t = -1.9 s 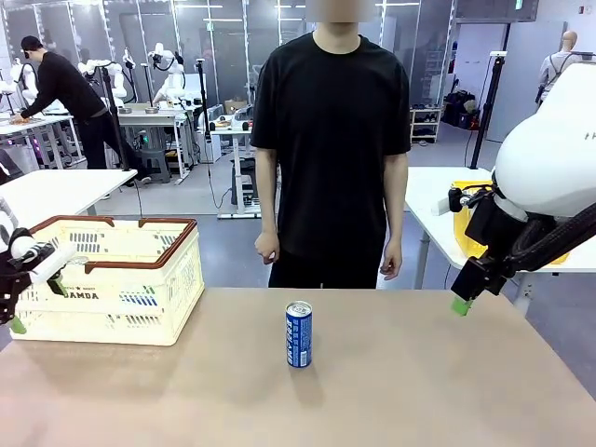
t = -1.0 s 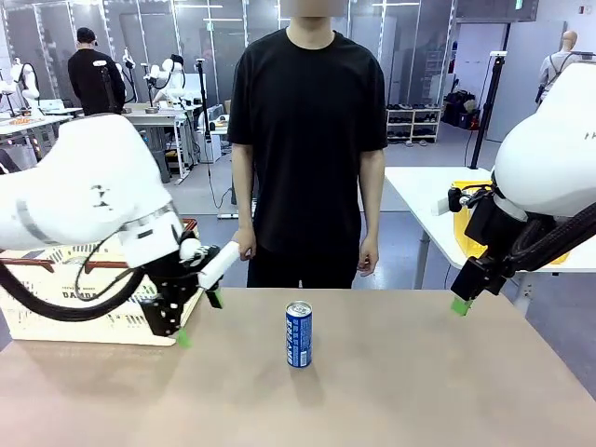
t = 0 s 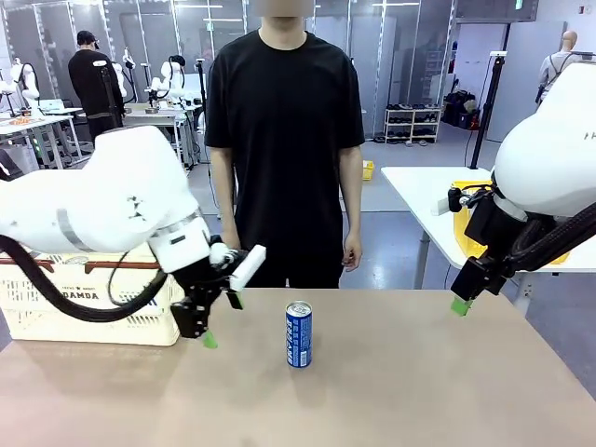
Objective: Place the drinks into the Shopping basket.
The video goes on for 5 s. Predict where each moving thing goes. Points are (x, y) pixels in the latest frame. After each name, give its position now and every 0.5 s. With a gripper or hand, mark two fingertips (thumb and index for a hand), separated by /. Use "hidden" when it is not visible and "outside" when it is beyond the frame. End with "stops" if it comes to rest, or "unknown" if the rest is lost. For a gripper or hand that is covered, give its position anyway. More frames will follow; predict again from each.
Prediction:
blue drink can: (299, 334) (299, 334) (299, 334) (299, 334) (299, 334) (299, 334) (299, 334) (299, 334) (301, 332) (302, 332) (313, 306)
hand on the left: (237, 255)/(228, 257) (231, 257)/(222, 259) (225, 259)/(216, 262) (223, 259)/(214, 262) stops
hand on the right: (344, 264)/(347, 271) (337, 260)/(341, 267) (331, 256)/(334, 263) (327, 256)/(331, 262) (325, 255)/(328, 261) stops
robot's left gripper: (214, 343)/(241, 307) (277, 332)/(292, 297) (307, 303)/(315, 272) (305, 303)/(311, 273) (303, 306)/(309, 276) (300, 321)/(305, 292) (294, 333)/(299, 305) (297, 333)/(302, 307) (301, 331)/(303, 316) (302, 332)/(304, 314) (315, 317)/(320, 299)

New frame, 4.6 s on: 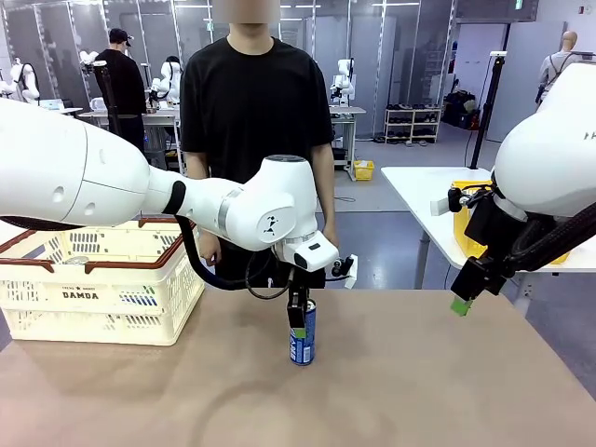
blue drink can: (303, 332) (316, 300) (330, 267) (334, 263) (330, 261) (303, 237) (228, 177) (163, 160) (114, 173) (91, 182) (75, 190)
robot's left gripper: (303, 332)/(306, 314) (317, 309)/(322, 291) (327, 268)/(335, 250) (332, 265)/(341, 246) (331, 265)/(340, 247) (305, 235)/(313, 218) (231, 180)/(234, 164) (160, 162)/(162, 148) (113, 175)/(112, 162) (67, 191)/(67, 179) (51, 199)/(51, 186)

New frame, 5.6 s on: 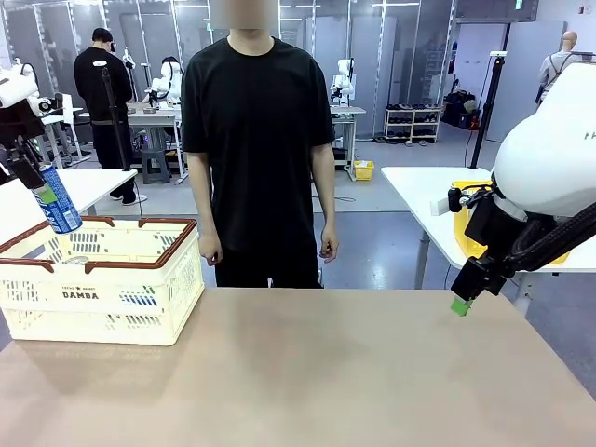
blue drink can: (56, 199) (59, 205) (66, 214) (65, 233) (70, 245) (75, 258) (78, 265) (80, 270) (84, 279) (88, 283) (94, 291)
robot's left gripper: (52, 200)/(52, 188) (56, 207)/(56, 195) (64, 215)/(63, 204) (63, 232)/(65, 223) (68, 245)/(71, 236) (71, 260)/(77, 251) (74, 266)/(80, 257) (75, 269)/(81, 260) (79, 280)/(85, 271) (83, 282)/(89, 272) (92, 284)/(98, 274)

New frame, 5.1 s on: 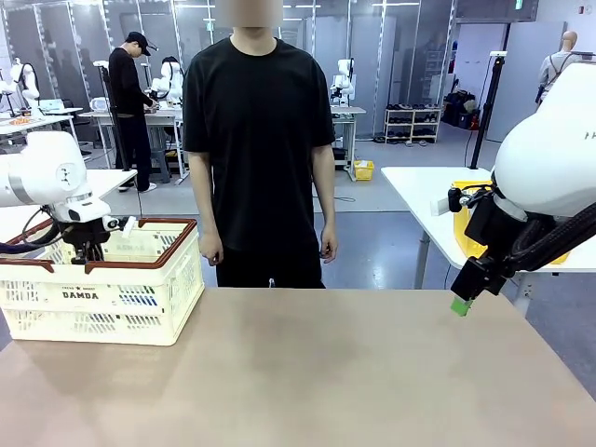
hand on the left: (222, 259)/(212, 264) (222, 260)/(212, 264) (221, 260)/(212, 264) (223, 260)/(214, 264) (231, 261)/(221, 264) (241, 261)/(232, 264) (251, 261)/(242, 264) (259, 262)/(251, 264) (268, 262)/(259, 265) (277, 260)/(269, 262) (279, 259)/(271, 261)
hand on the right: (321, 255)/(325, 262) (321, 256)/(324, 262) (320, 256)/(324, 263) (323, 257)/(326, 263) (331, 259)/(335, 265) (343, 262)/(347, 269) (355, 265)/(359, 272) (365, 268)/(369, 276) (375, 271)/(379, 280) (382, 276)/(386, 286) (384, 277)/(387, 285)
robot's left gripper: (94, 290)/(100, 279) (95, 294)/(101, 283) (95, 293)/(102, 281) (89, 298)/(100, 280) (87, 287)/(97, 268) (86, 286)/(97, 266) (86, 286)/(97, 266) (86, 286)/(97, 266) (85, 275)/(96, 255) (54, 252)/(73, 227) (4, 308)/(39, 277)

